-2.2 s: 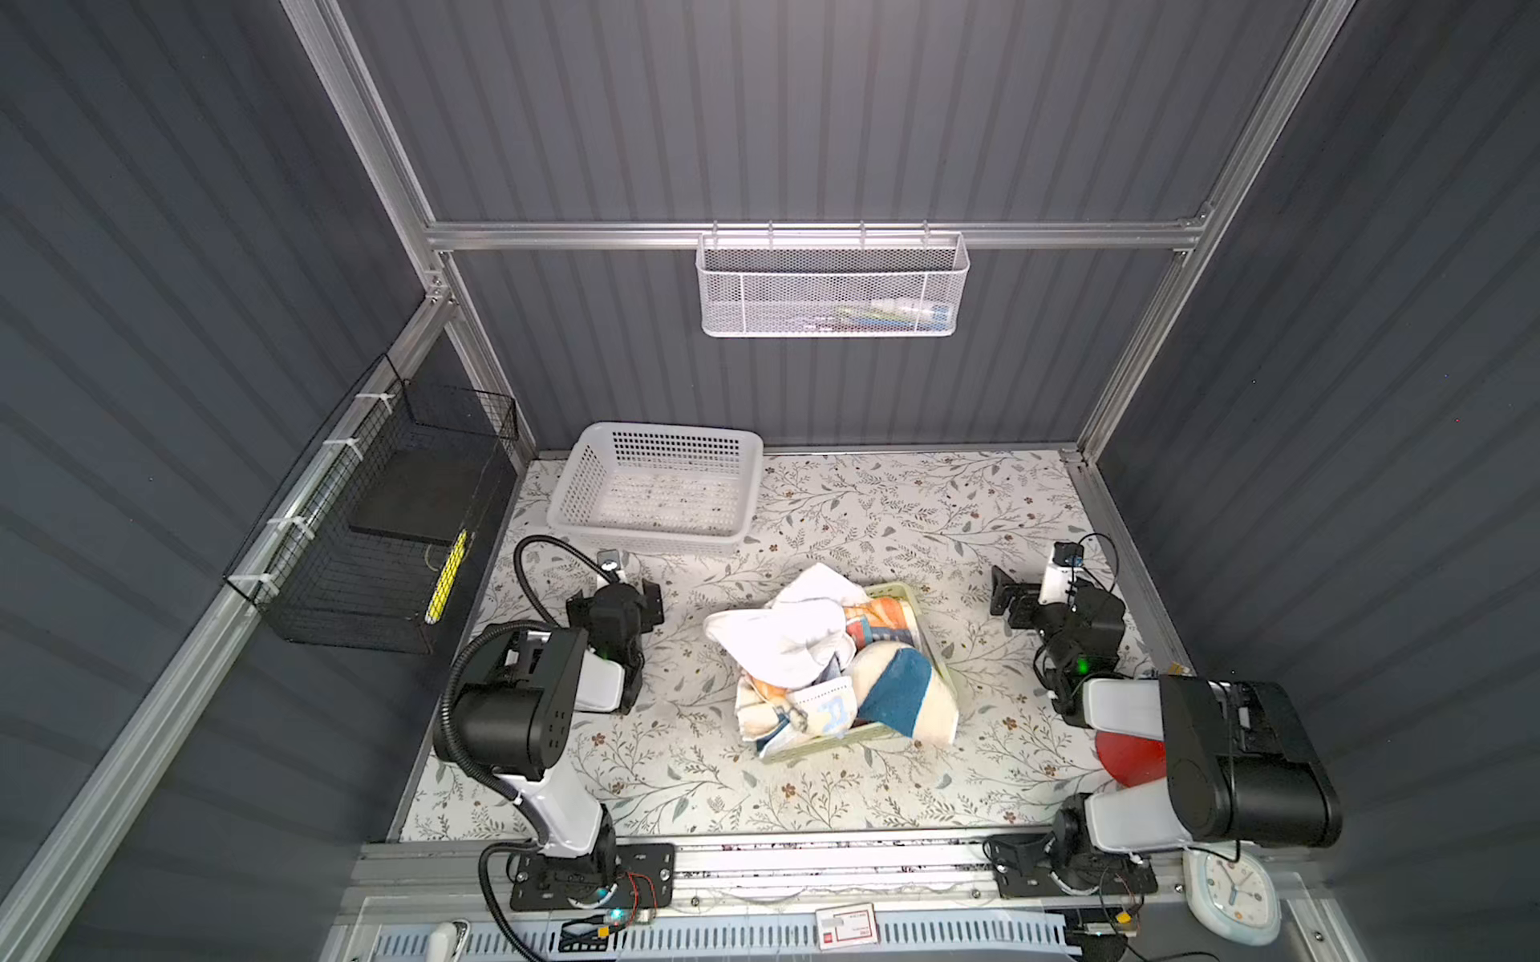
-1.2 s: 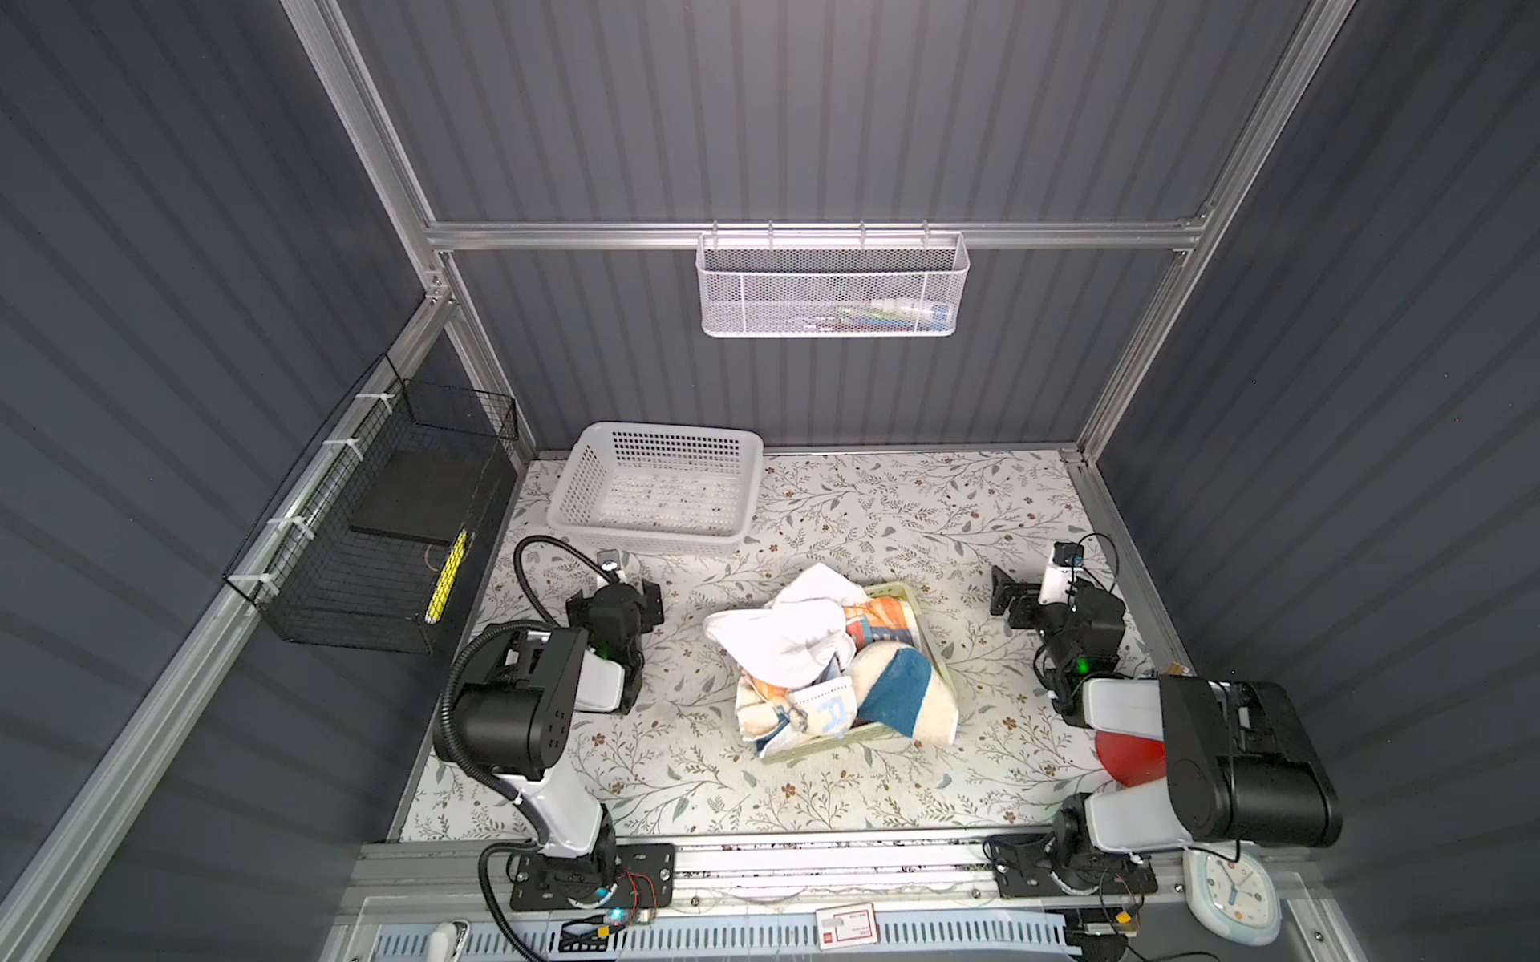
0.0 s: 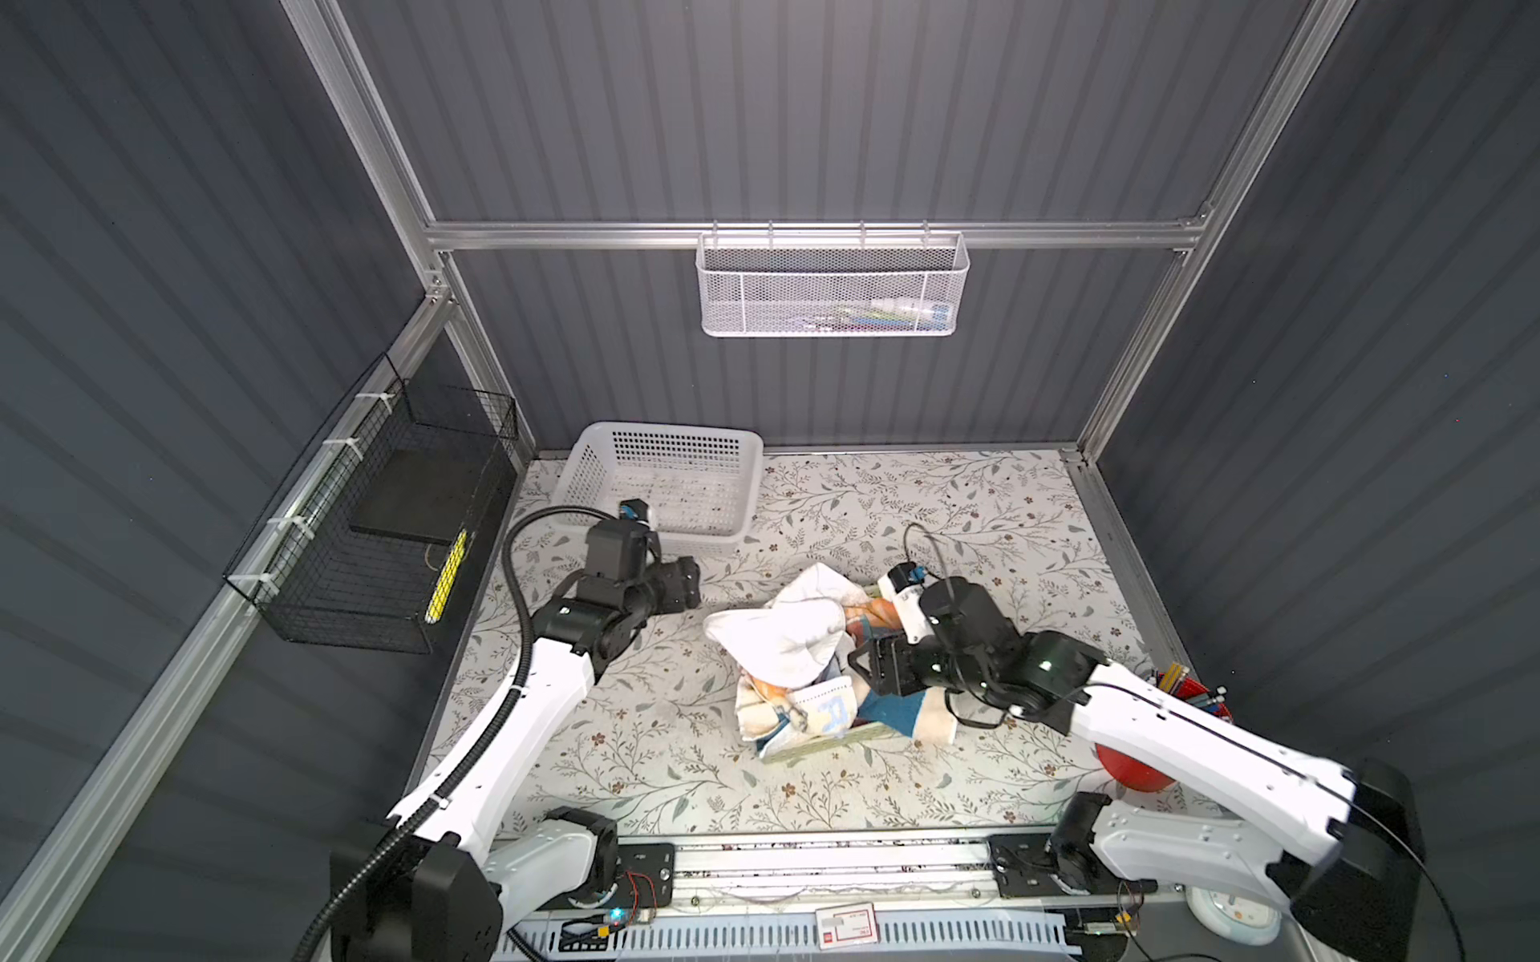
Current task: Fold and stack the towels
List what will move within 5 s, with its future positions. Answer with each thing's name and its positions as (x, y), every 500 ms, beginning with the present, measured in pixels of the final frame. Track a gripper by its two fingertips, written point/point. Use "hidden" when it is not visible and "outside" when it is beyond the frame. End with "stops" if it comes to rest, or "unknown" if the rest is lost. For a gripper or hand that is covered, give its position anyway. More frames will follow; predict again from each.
white towel: (784, 630) (806, 623) (888, 568) (902, 558) (943, 517) (958, 517) (959, 476) (950, 446) (886, 473) (838, 570) (811, 615)
green laundry basket: (842, 673) (852, 666) (914, 589) (934, 580) (970, 551) stops
blue and cream towel: (902, 690) (917, 664) (977, 536) (989, 532) (1027, 507) stops
orange patterned towel: (823, 673) (828, 659) (919, 589) (926, 580) (965, 551) stops
robot's left gripper: (647, 576)/(695, 570) (721, 605)/(751, 601) (777, 616)/(801, 614) (854, 628)/(861, 628) (896, 583)/(913, 583) (867, 599)/(889, 600) (860, 570)/(884, 574) (858, 528)/(885, 536) (834, 493)/(869, 504) (769, 504)/(813, 516) (701, 580)/(748, 581)
robot's right gripper: (852, 658)/(888, 649) (869, 631)/(886, 632) (911, 496)/(939, 496) (923, 492)/(967, 493) (908, 538)/(955, 541) (905, 543)/(921, 541) (957, 425)/(959, 425) (977, 334)/(979, 333) (890, 354)/(892, 353) (811, 433)/(816, 430) (772, 567)/(803, 558)

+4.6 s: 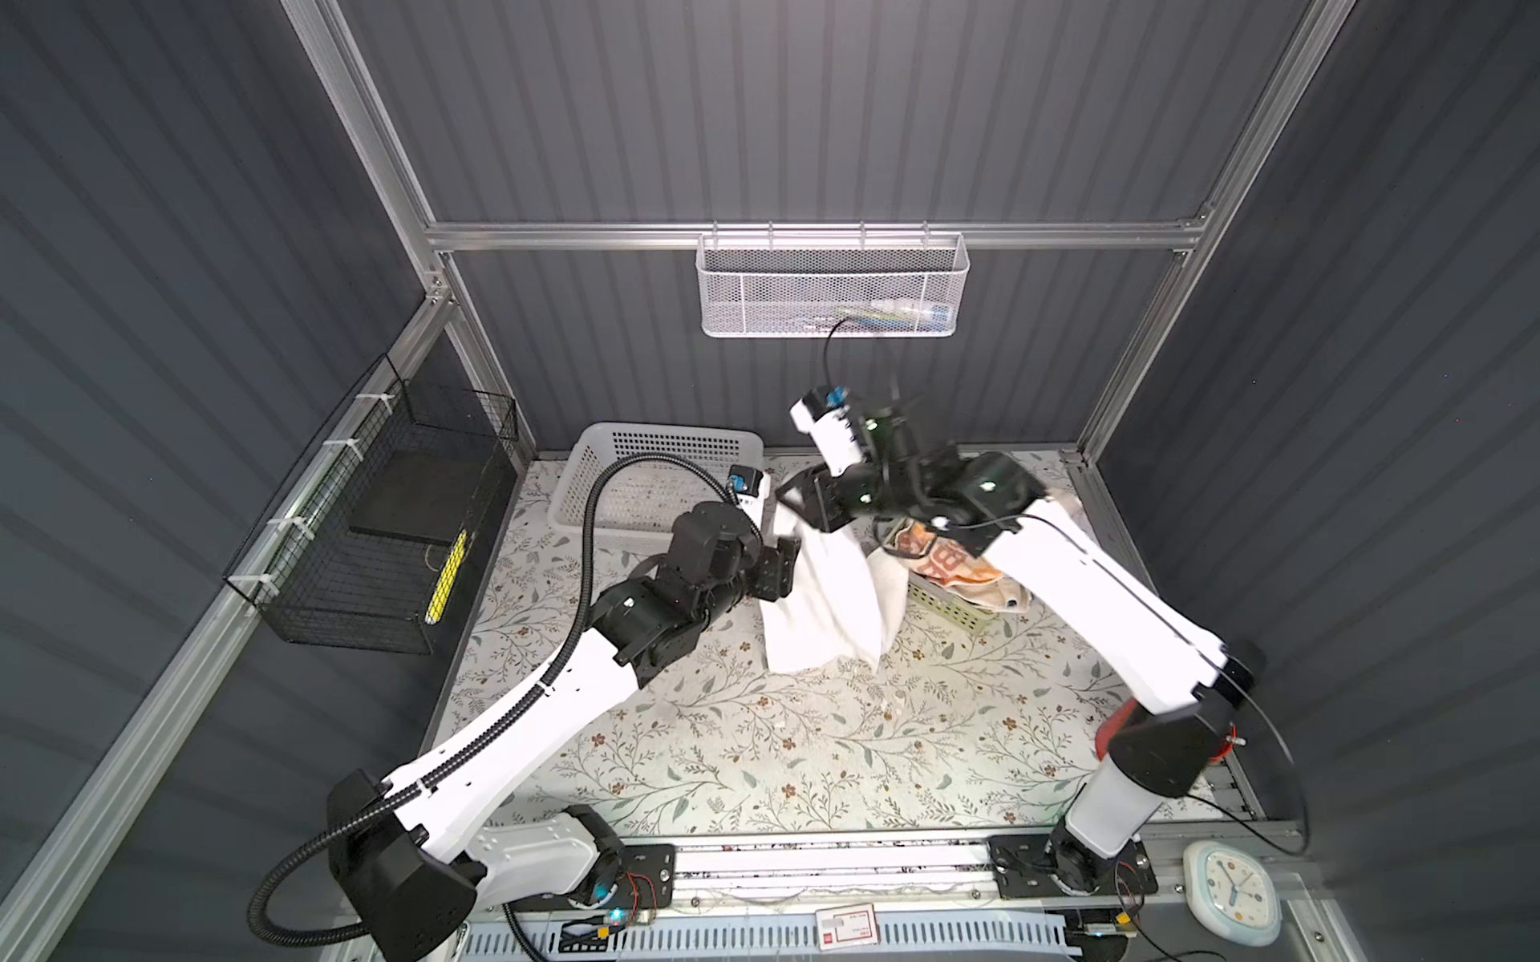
white towel: (830, 592) (806, 620) (784, 623) (788, 600) (791, 577) (781, 566) (769, 558) (756, 550) (774, 525) (787, 505) (796, 541)
robot's left gripper: (751, 530)/(797, 541) (708, 588)/(755, 589) (705, 583)/(755, 582) (740, 583)/(753, 582) (711, 499)/(712, 499) (694, 447)/(696, 447) (625, 329)/(627, 329) (670, 365)/(671, 365) (715, 444)/(716, 444) (669, 373)/(670, 374) (684, 367)/(685, 368)
robot's right gripper: (775, 496)/(793, 488) (793, 564)/(825, 557) (829, 658)/(866, 656) (822, 653)/(827, 653) (794, 536)/(795, 535) (819, 482)/(820, 481) (867, 389)/(868, 388) (875, 385)/(876, 384) (881, 477)/(882, 476) (942, 409)/(944, 407) (957, 399)/(958, 398)

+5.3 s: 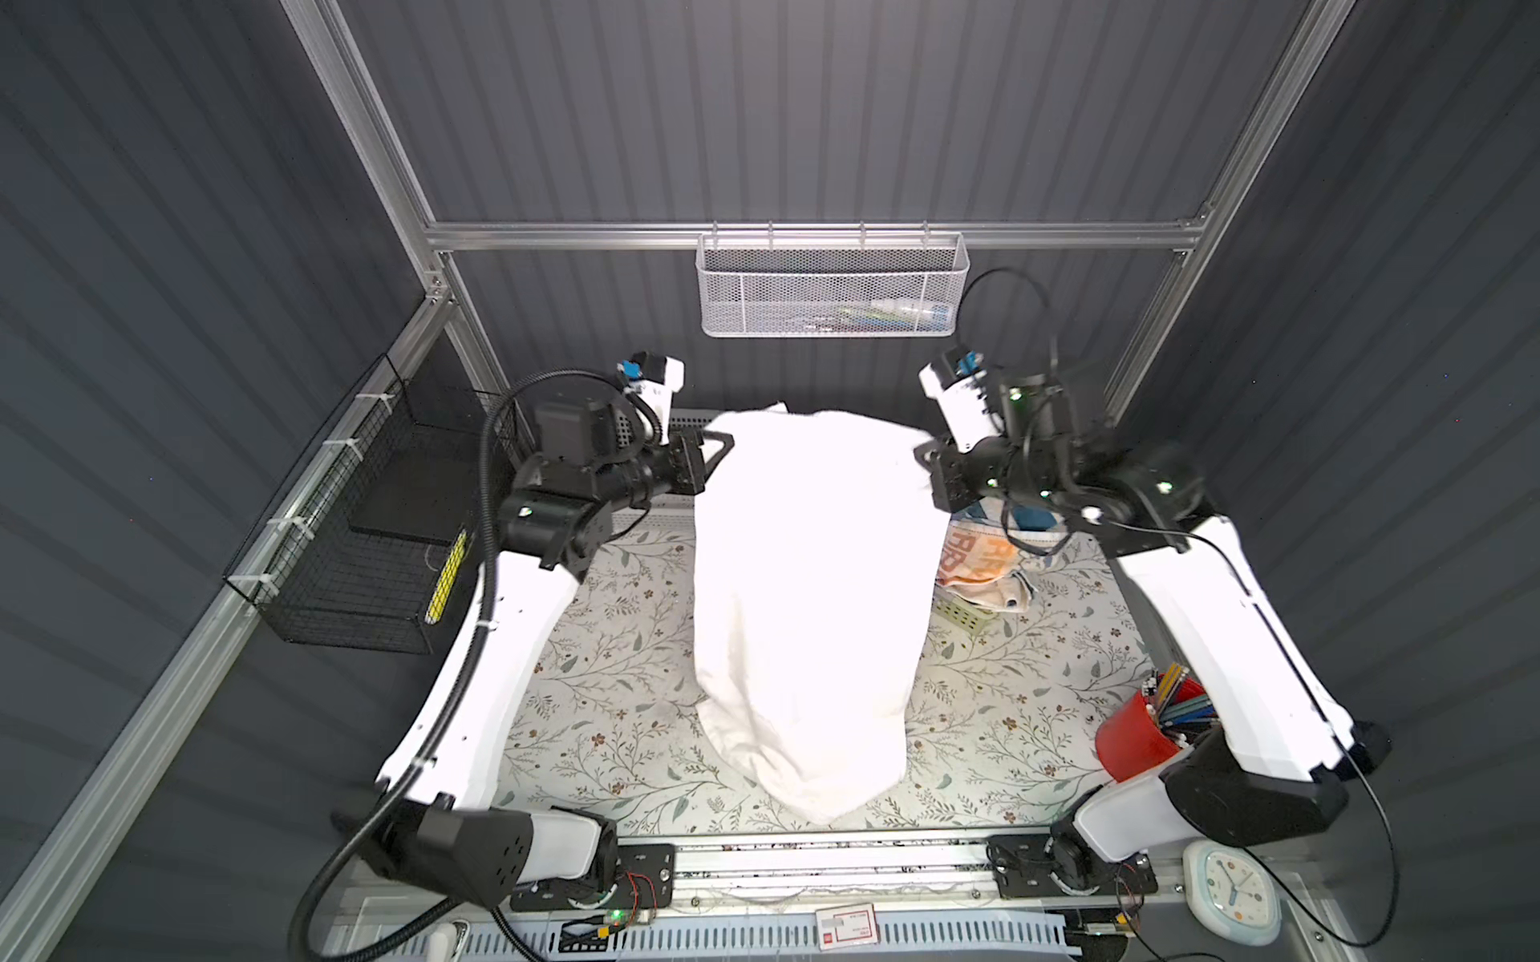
white towel: (813, 601) (819, 634) (825, 667) (833, 646) (842, 587) (851, 528) (857, 519) (877, 524) (893, 527) (898, 572) (871, 633)
orange patterned towel: (970, 546) (982, 540) (994, 534) stops
robot's left gripper: (727, 439)/(729, 439) (793, 590)/(794, 590) (820, 596)/(821, 596) (808, 510)/(809, 510) (795, 463)/(796, 463) (761, 421)/(762, 422) (754, 415)/(755, 416) (772, 412)/(774, 412) (784, 420)/(785, 421) (795, 411)/(796, 412) (784, 476)/(785, 476)
robot's right gripper: (918, 454)/(919, 453) (899, 579)/(900, 579) (937, 566)/(939, 566) (940, 523)/(942, 523) (941, 477)/(943, 477) (997, 430)/(999, 429) (1014, 414)/(1016, 413) (1012, 398)/(1013, 396) (1097, 445)/(1098, 443) (1058, 387)/(1060, 386) (929, 447)/(930, 446)

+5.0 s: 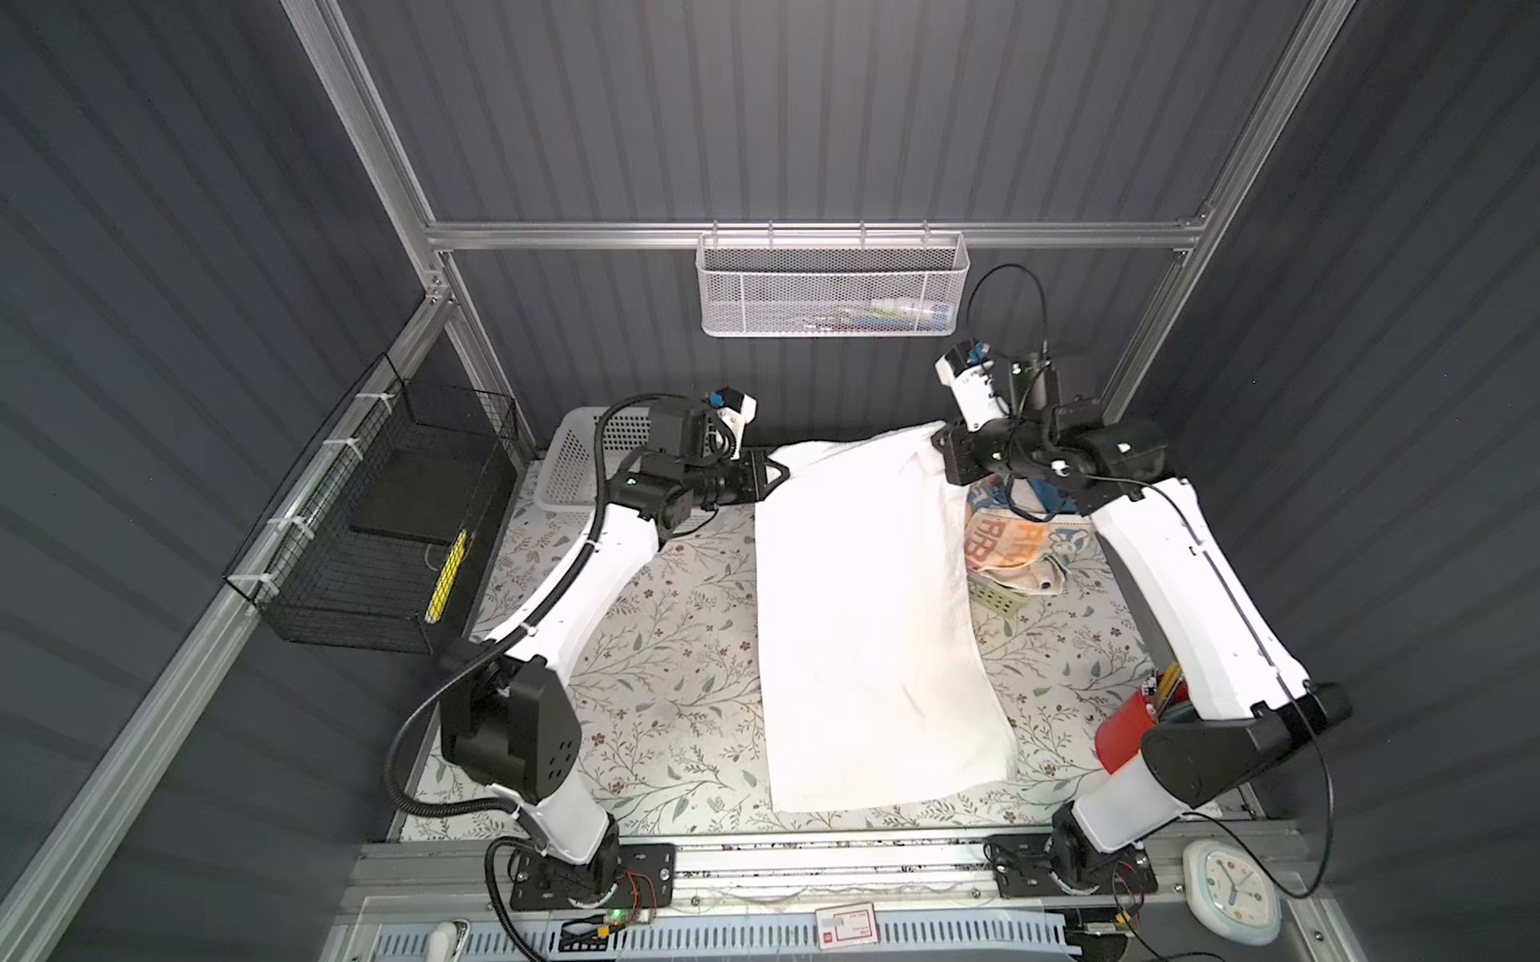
white towel: (871, 630) (873, 676) (873, 685) (861, 684) (833, 681) (821, 683) stops
robot's left gripper: (784, 472)/(785, 471) (756, 573)/(772, 570) (744, 631)/(760, 626) (782, 678)/(793, 675) (734, 638)/(748, 634) (724, 638)/(744, 634) (702, 648)/(724, 643) (704, 625)/(730, 619) (766, 578)/(791, 577) (686, 666)/(716, 666) (719, 663)/(744, 648)
robot's right gripper: (934, 440)/(935, 440) (907, 572)/(920, 568) (914, 633)/(940, 630) (873, 702)/(893, 699) (793, 628)/(820, 623) (761, 571)/(790, 567) (716, 630)/(741, 625) (763, 635)/(792, 631) (841, 648)/(880, 641) (874, 659)/(882, 658) (877, 662)/(878, 662)

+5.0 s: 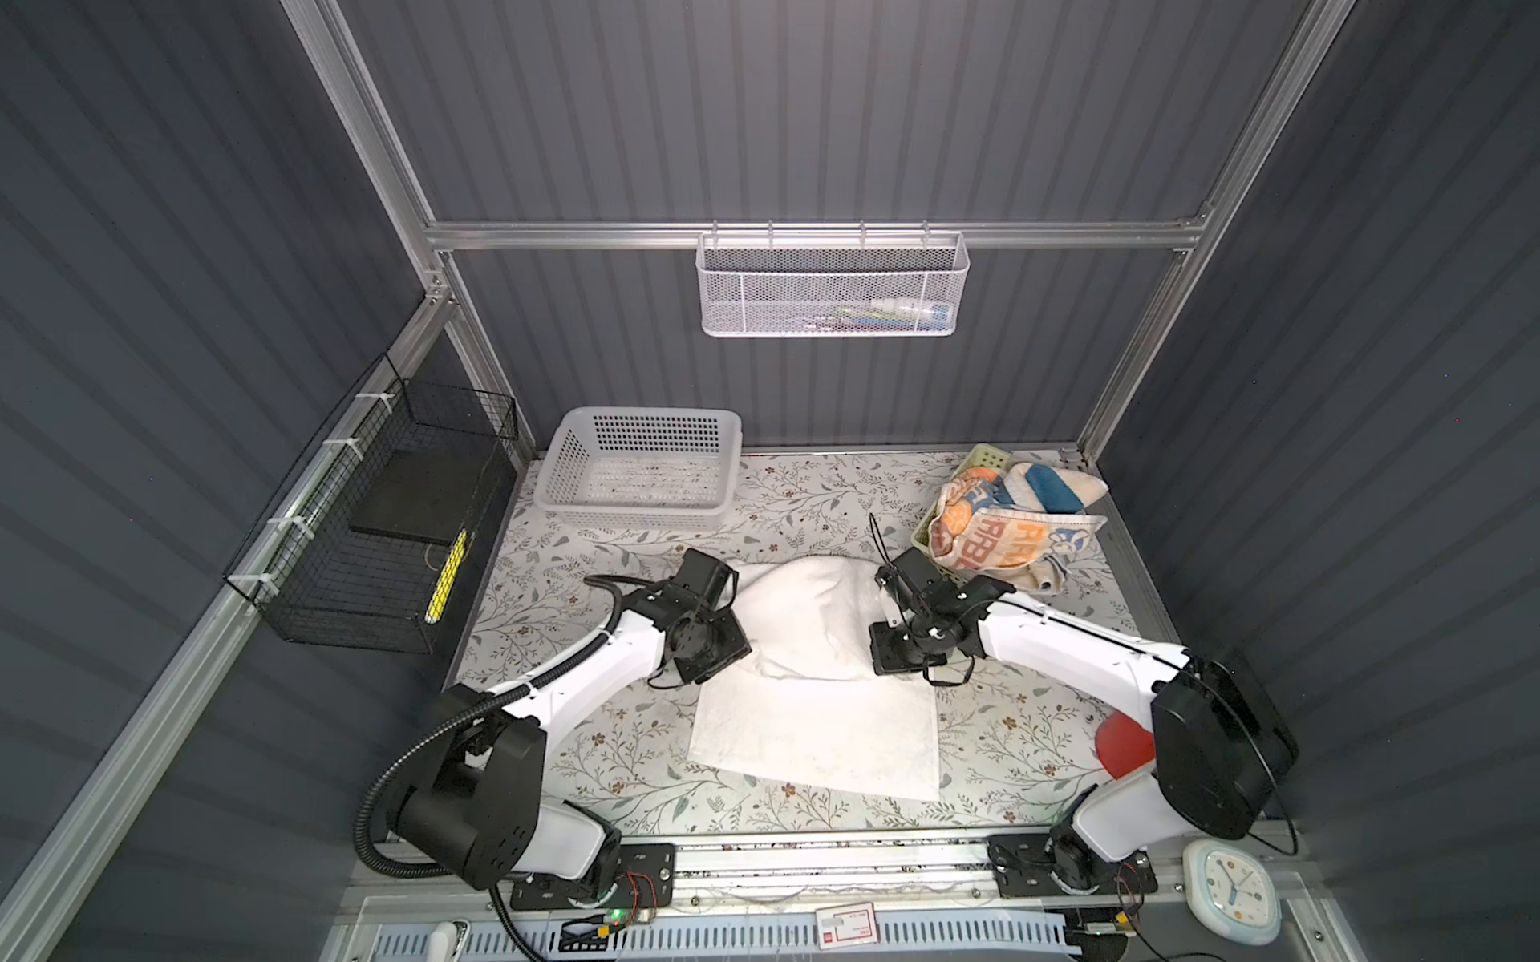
robot's left gripper: (722, 664)/(746, 648) (739, 663)/(755, 644) (731, 630)/(731, 629) (685, 685)/(714, 667) (743, 664)/(772, 663) (739, 679)/(758, 681) (707, 674)/(707, 674) (693, 710)/(693, 710) (710, 700)/(711, 700) (733, 670)/(733, 669) (734, 615)/(734, 615)
robot's right gripper: (877, 662)/(877, 662) (881, 668)/(882, 668) (888, 653)/(889, 653) (885, 683)/(909, 689) (898, 725)/(926, 734) (898, 727)/(919, 732) (896, 723)/(910, 726) (896, 715)/(915, 719) (887, 715)/(906, 718) (878, 686)/(879, 686) (911, 622)/(911, 622)

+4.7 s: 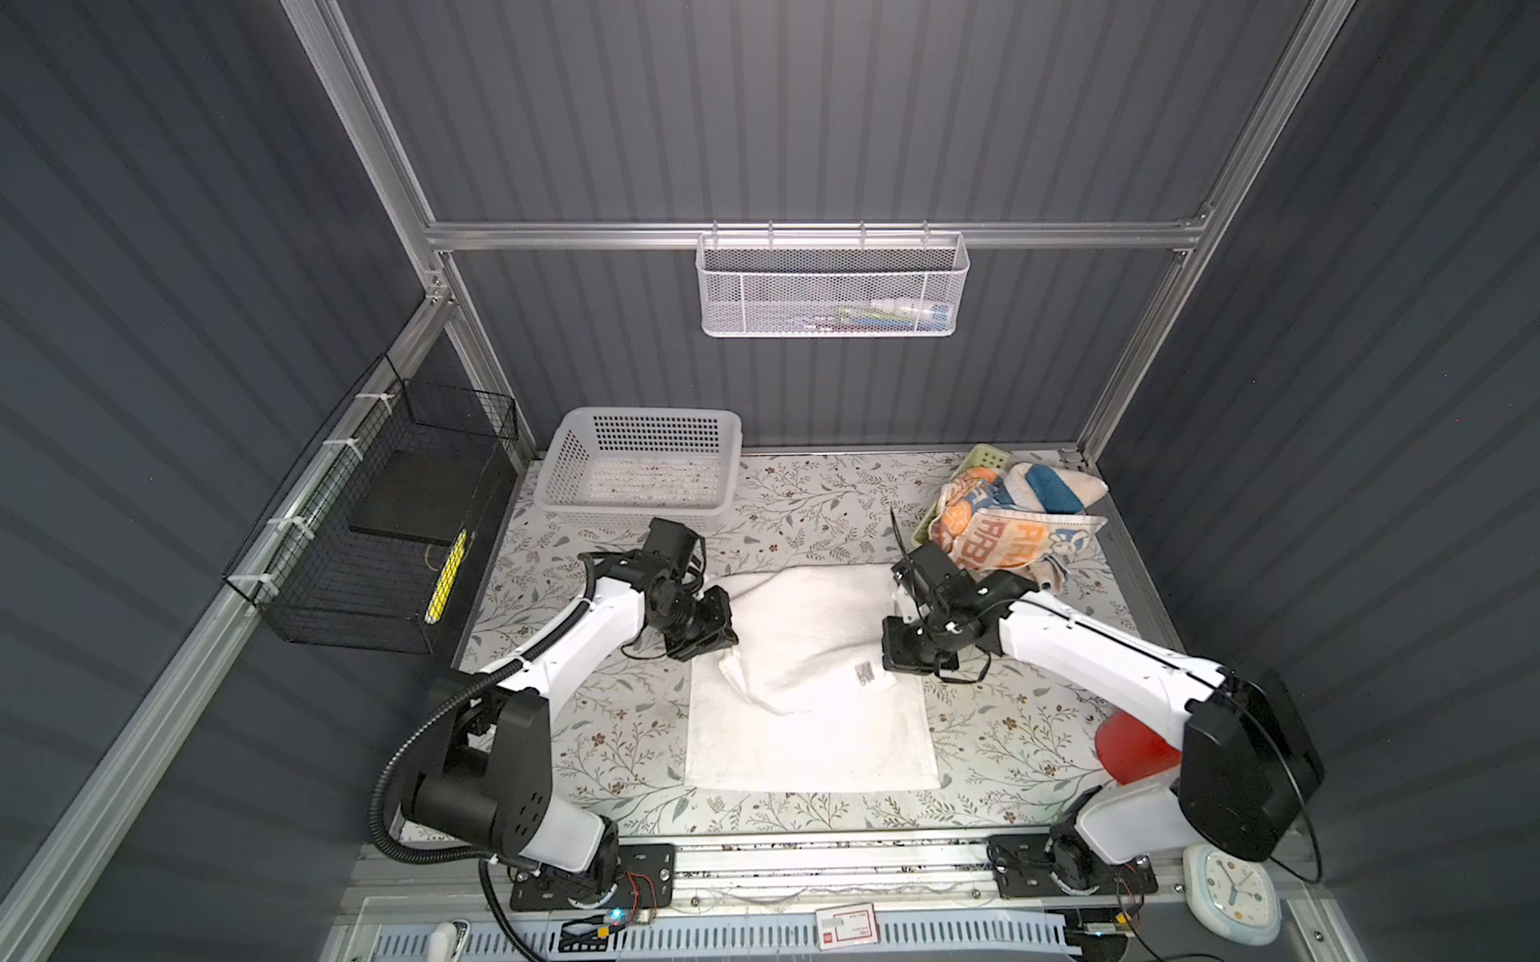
white towel: (806, 681) (807, 668) (808, 655) (805, 643) (799, 641) (794, 650) (792, 657) (792, 659) (793, 668) stops
robot's left gripper: (735, 641)/(735, 641) (723, 671)/(723, 671) (729, 720)/(729, 720) (710, 636)/(710, 636) (692, 691)/(692, 690) (691, 721)/(691, 721) (678, 699)/(678, 698) (644, 701)/(669, 684) (680, 731)/(691, 725) (655, 696)/(687, 680) (689, 606)/(718, 590)
robot's right gripper: (886, 663)/(887, 663) (924, 688)/(925, 688) (905, 711)/(906, 711) (893, 628)/(894, 628) (906, 713)/(906, 713) (904, 702)/(904, 702) (906, 705)/(906, 705) (896, 712)/(924, 716) (892, 746)/(900, 747) (872, 676)/(895, 678) (879, 605)/(901, 605)

